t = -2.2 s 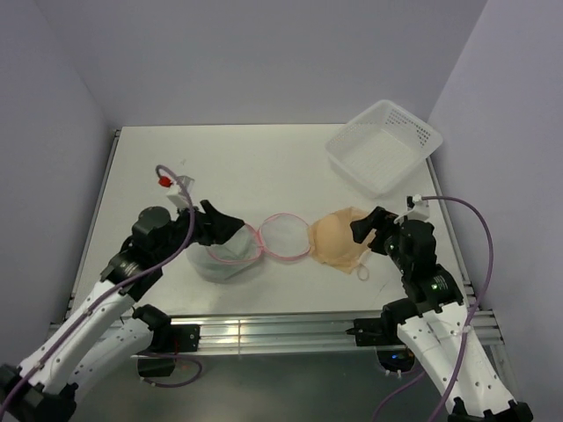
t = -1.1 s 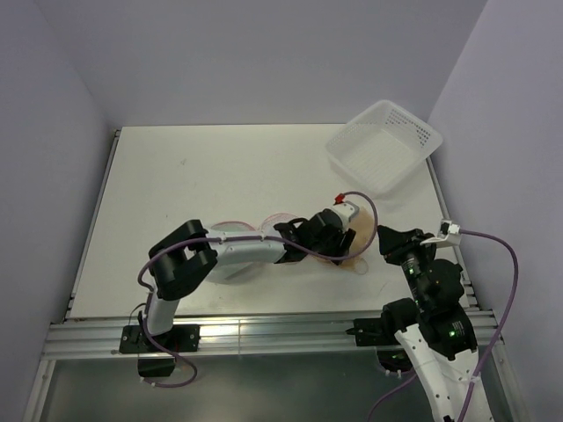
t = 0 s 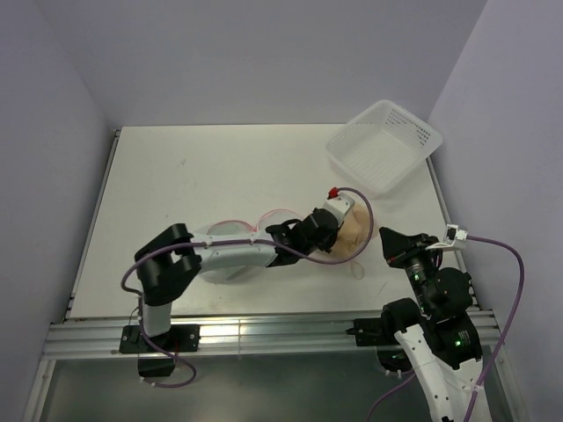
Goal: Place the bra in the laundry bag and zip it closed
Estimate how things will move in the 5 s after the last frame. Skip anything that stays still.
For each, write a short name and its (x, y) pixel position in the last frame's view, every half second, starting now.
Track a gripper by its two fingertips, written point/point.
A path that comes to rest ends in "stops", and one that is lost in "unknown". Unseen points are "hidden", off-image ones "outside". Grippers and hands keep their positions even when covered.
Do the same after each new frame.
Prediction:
beige bra: (347, 233) (332, 221) (295, 215) (290, 235) (280, 234) (279, 237) (274, 222) (276, 223) (276, 231) (278, 241) (271, 246)
robot's left gripper: (333, 232)/(333, 232) (328, 204)/(328, 204) (293, 198)/(293, 198) (286, 208)/(286, 208) (286, 208)/(286, 208) (218, 204)/(236, 224) (238, 231)/(257, 247) (256, 225)/(269, 236) (259, 224)/(259, 224) (259, 215)/(259, 215) (254, 217)/(254, 217)
robot's right gripper: (381, 227)/(384, 228) (358, 229)/(377, 223) (324, 232)/(341, 210) (303, 235)/(317, 204) (296, 217)/(297, 215) (291, 198)/(291, 198) (292, 188)/(292, 188) (292, 191)/(292, 191) (299, 201)/(299, 201) (304, 248)/(312, 219) (299, 218)/(315, 192)

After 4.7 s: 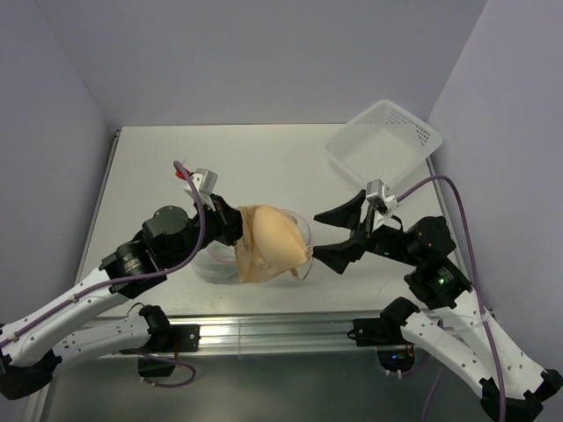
beige bra: (271, 244) (272, 248) (267, 256) (266, 261) (270, 258) (274, 245) (273, 226) (256, 211) (242, 231) (243, 250) (244, 250)
white mesh laundry bag with pink trim: (244, 248) (244, 248) (244, 248) (244, 248) (244, 248) (244, 248) (244, 248) (245, 247) (245, 246) (250, 247) (257, 249)
robot's left gripper: (256, 215)/(256, 215) (250, 218)/(250, 218) (266, 230)/(266, 230) (269, 233)/(269, 233) (263, 231)/(266, 234) (202, 213)/(219, 215) (195, 230)/(212, 228) (209, 237)/(209, 237) (211, 232)/(211, 232) (215, 228)/(215, 228) (228, 231)/(228, 231)
robot's right gripper: (305, 246)/(313, 216) (308, 212)/(327, 187) (281, 233)/(292, 206) (278, 261)/(282, 232) (276, 254)/(278, 241) (276, 240)/(276, 237) (277, 216)/(278, 214) (258, 201)/(260, 200) (233, 227)/(234, 225) (233, 250)/(235, 249) (227, 238)/(229, 237)

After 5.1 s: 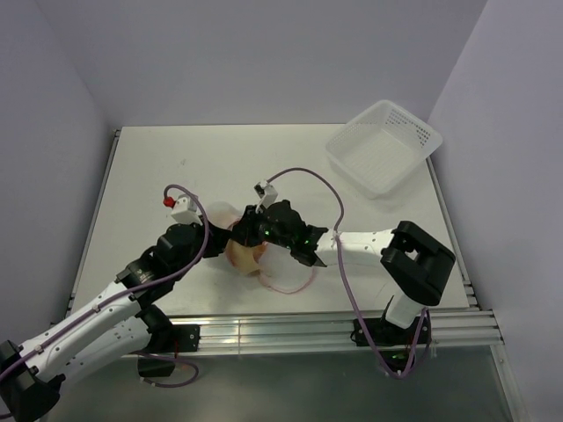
beige bra: (244, 249) (244, 251) (241, 248) (241, 249) (240, 248) (244, 247) (255, 249) (252, 251) stops
robot's left gripper: (230, 232)/(230, 232) (230, 234)/(230, 234) (226, 235)/(226, 235) (224, 236)/(224, 236) (224, 235)/(224, 235) (224, 234)/(224, 234) (227, 235)/(227, 235) (225, 235)/(225, 235) (224, 237)/(224, 237) (210, 242)/(223, 239) (228, 273)/(232, 274)
robot's right gripper: (227, 232)/(229, 232) (220, 232)/(234, 233) (240, 234)/(266, 227) (302, 259)/(321, 259) (301, 267)/(311, 268) (315, 249)/(315, 249) (315, 213)/(315, 213) (318, 223)/(318, 223) (312, 228)/(312, 228) (302, 233)/(302, 233) (300, 228)/(300, 228)

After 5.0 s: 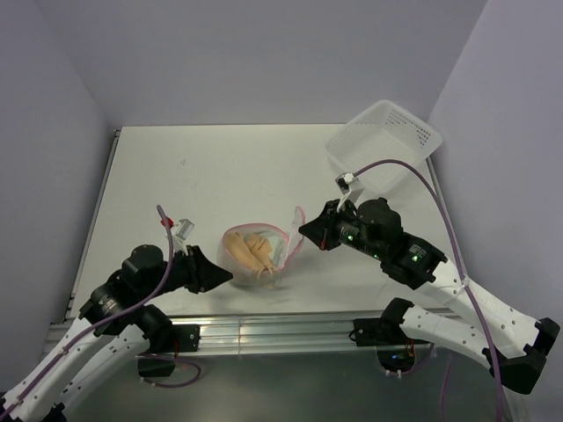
beige bra: (249, 253) (249, 253) (251, 253) (255, 253) (259, 253) (260, 252) (259, 256) (257, 257) (255, 256) (259, 258) (266, 257)
white mesh laundry bag with pink trim: (259, 251) (259, 251) (260, 251) (262, 250) (263, 251) (262, 253) (260, 257) (259, 257) (262, 253) (267, 252) (273, 253)
robot's left gripper: (228, 273)/(232, 274) (237, 280)/(244, 281) (250, 281)/(262, 281) (257, 274)/(264, 274) (276, 281)/(276, 281) (260, 248)/(260, 248) (252, 244)/(255, 244) (236, 232)/(258, 233) (220, 248)/(235, 247) (236, 248)/(236, 248) (238, 243)/(238, 243)
robot's right gripper: (300, 228)/(300, 228) (301, 226)/(301, 226) (302, 225)/(302, 225) (302, 227)/(302, 227) (301, 227)/(301, 227) (301, 233)/(301, 233) (296, 240)/(296, 240) (298, 238)/(298, 238) (303, 234)/(303, 234) (305, 223)/(305, 223) (255, 244)/(275, 231)

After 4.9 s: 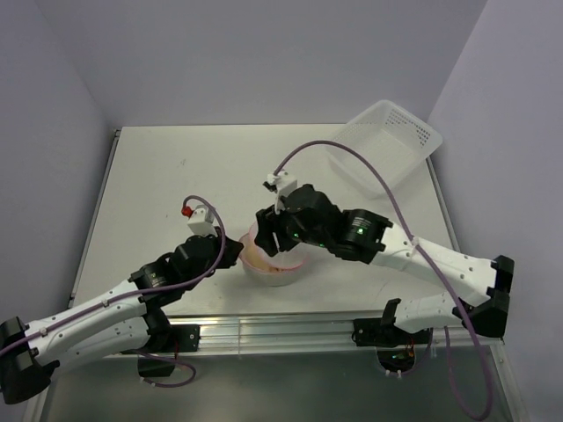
beige bra: (267, 258) (265, 254) (268, 253) (268, 252) (266, 254) (264, 254) (263, 249) (259, 244) (254, 239) (252, 239) hidden
white mesh laundry bag with pink trim: (274, 253) (270, 252) (272, 252) (270, 251) (267, 254) (265, 254) (264, 247) (261, 241) (257, 236) (256, 235) (267, 239)
robot's left gripper: (241, 244)/(241, 244) (233, 241)/(233, 241) (237, 234)/(237, 234) (239, 226)/(239, 226) (227, 228)/(245, 227) (232, 243)/(243, 242) (240, 232)/(240, 232) (236, 224)/(236, 224) (234, 221)/(234, 221) (230, 222)/(230, 222) (242, 222)/(242, 222)
robot's right gripper: (257, 240)/(274, 228) (295, 227)/(315, 222) (299, 238)/(311, 240) (300, 238)/(309, 243) (300, 242)/(301, 243) (296, 241)/(296, 241) (291, 241)/(306, 246) (283, 249)/(298, 251) (275, 235)/(290, 238) (272, 231)/(277, 231) (284, 241)/(285, 241)

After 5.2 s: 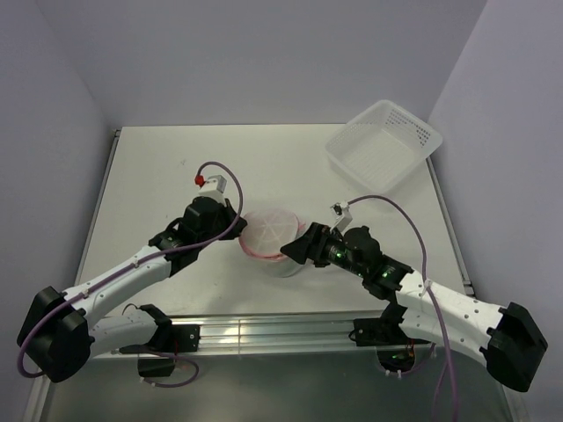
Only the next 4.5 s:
white mesh laundry bag with pink trim: (275, 243) (276, 241) (276, 240) (276, 240) (275, 239) (275, 238) (275, 236) (275, 235) stops
robot's left gripper: (245, 222)/(245, 222) (247, 220)/(247, 220) (250, 219)/(250, 219) (247, 218)/(266, 220) (300, 279)/(303, 280) (299, 259)/(305, 259) (299, 257)/(308, 257) (297, 256)/(307, 256) (294, 253)/(305, 253) (294, 251)/(302, 252)
robot's right gripper: (282, 247)/(299, 249) (292, 237)/(310, 241) (295, 230)/(301, 231) (300, 238)/(300, 239) stops

